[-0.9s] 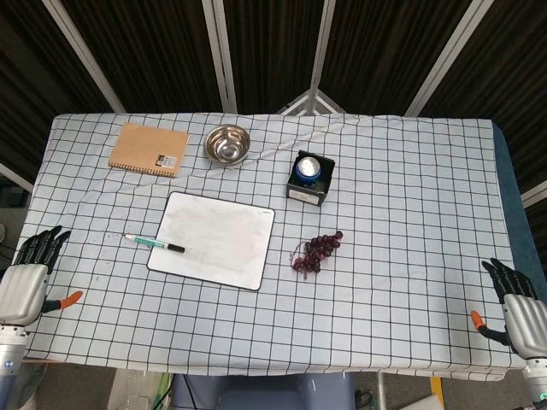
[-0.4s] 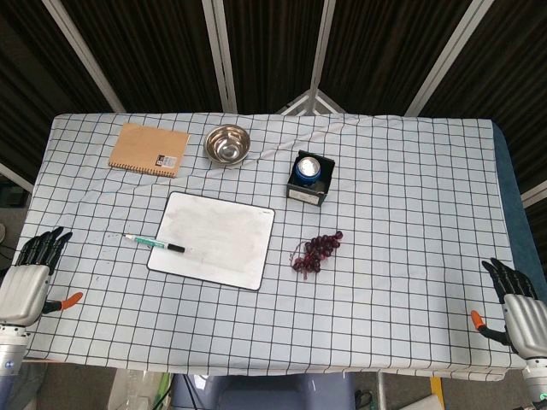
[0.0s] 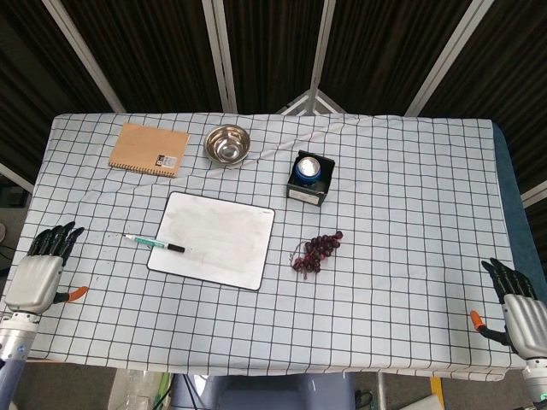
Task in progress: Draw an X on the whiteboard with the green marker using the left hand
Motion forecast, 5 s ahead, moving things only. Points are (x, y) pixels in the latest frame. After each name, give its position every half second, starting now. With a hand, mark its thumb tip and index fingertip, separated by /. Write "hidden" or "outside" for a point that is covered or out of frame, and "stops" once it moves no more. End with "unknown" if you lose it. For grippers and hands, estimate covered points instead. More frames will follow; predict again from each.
green marker: (154, 243) (154, 243) (154, 243) (154, 243) (168, 232) (202, 227) (228, 231) (245, 237) (239, 235) (217, 211) (216, 200)
left robot hand: (87, 288)/(84, 228) (121, 259)/(124, 229) (151, 251)/(156, 234) (163, 249)/(166, 240) (181, 238)/(182, 231) (218, 231)/(218, 223) (237, 233)/(237, 225) (251, 238)/(250, 230) (246, 236)/(246, 228) (224, 210)/(223, 203) (221, 201)/(219, 193)

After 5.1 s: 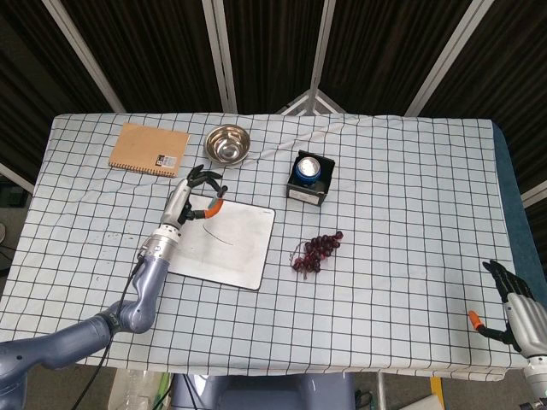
green marker: (216, 199) (238, 217) (242, 223) (227, 227) (211, 233) (214, 208) (235, 219) (242, 225) (243, 227) (241, 223) (232, 208)
left robot hand: (221, 200)/(220, 191) (244, 216)/(243, 208) (248, 223)/(246, 214) (236, 227)/(234, 220) (218, 233)/(217, 225) (220, 208)/(218, 201) (242, 219)/(239, 211) (248, 225)/(246, 217) (249, 227)/(246, 218) (247, 223)/(245, 215) (239, 210)/(237, 201)

